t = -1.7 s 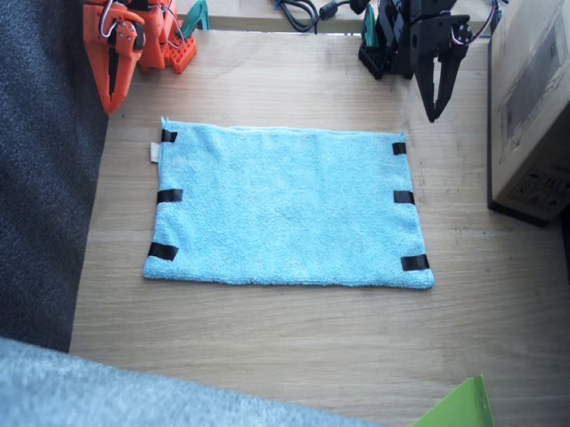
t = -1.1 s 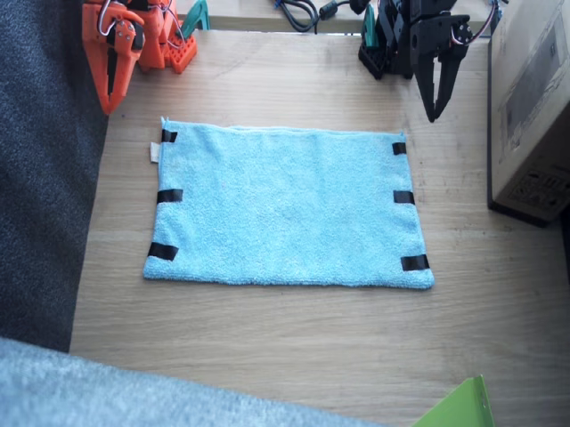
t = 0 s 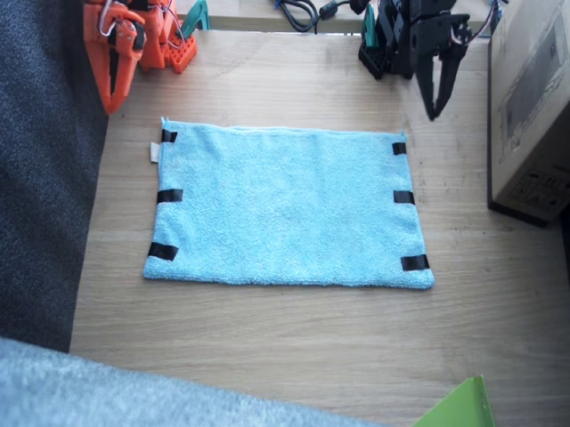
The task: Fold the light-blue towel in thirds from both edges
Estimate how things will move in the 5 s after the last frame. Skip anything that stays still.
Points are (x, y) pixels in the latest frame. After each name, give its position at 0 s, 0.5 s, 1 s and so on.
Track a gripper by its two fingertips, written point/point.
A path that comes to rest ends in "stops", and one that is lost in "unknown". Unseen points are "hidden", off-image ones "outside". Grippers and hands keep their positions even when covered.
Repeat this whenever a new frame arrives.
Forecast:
left gripper: (108, 114)/(111, 113) (126, 146)/(138, 142) (144, 178)/(166, 172) (151, 180)/(172, 176) (151, 182)/(173, 178) (153, 184)/(175, 180) (152, 184)/(175, 180) (153, 184)/(175, 180) (154, 184)/(175, 180) (157, 185)/(174, 180) (161, 182)/(171, 179)
right gripper: (431, 120)/(436, 117) (439, 139)/(447, 137) (447, 157)/(458, 156) (443, 157)/(455, 155) (439, 157)/(451, 156) (430, 162)/(442, 162) (408, 175)/(424, 177) (401, 180)/(418, 182) (399, 182)/(414, 183) (398, 181)/(412, 183) (398, 181)/(407, 181)

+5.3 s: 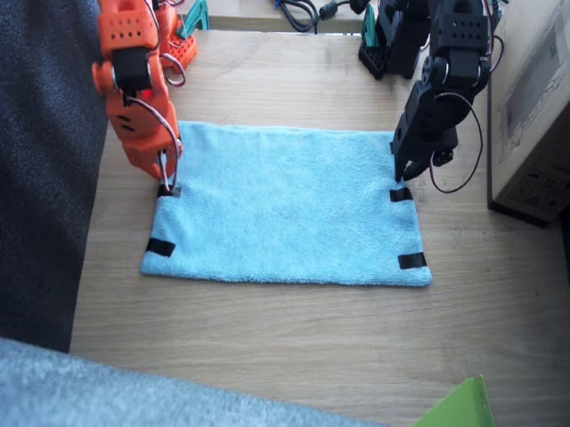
light-blue towel: (286, 206) (290, 207) (308, 207) (314, 208) (324, 206) (323, 205) (325, 204) (316, 204) (304, 204) (296, 204) (294, 204)
left gripper: (164, 181)/(169, 179) (175, 164)/(183, 159) (213, 160)/(219, 153) (248, 172)/(252, 165) (277, 159)/(281, 153) (286, 149)/(297, 129) (175, 186)/(191, 176) (143, 184)/(161, 178) (132, 173)/(151, 169) (124, 161)/(141, 157) (121, 147)/(132, 144)
right gripper: (397, 181)/(404, 180) (397, 181)/(404, 180) (397, 181)/(404, 180) (397, 181)/(404, 180) (397, 181)/(405, 179) (397, 181)/(405, 179) (399, 167)/(407, 166) (374, 162)/(381, 163) (342, 160)/(348, 162) (342, 152)/(347, 154) (390, 136)/(395, 135)

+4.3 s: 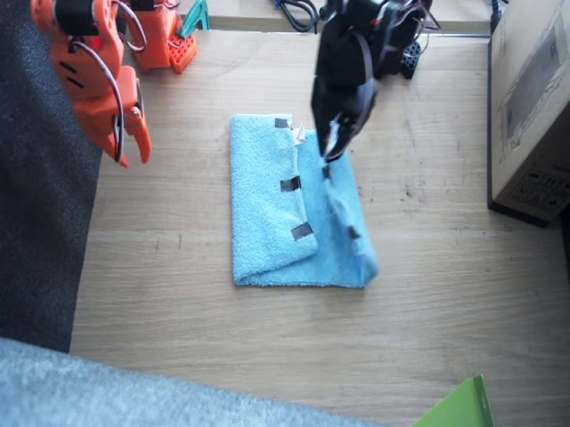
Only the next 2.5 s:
left gripper: (126, 166)/(144, 163) (122, 152)/(136, 149) (119, 138)/(127, 135) (117, 126)/(120, 123) (116, 120)/(120, 118) (116, 115)/(119, 113)
right gripper: (322, 158)/(328, 161) (371, 142)/(376, 143) (419, 126)/(424, 124) (455, 114)/(460, 110) (444, 117)/(448, 114) (435, 120)/(439, 117)

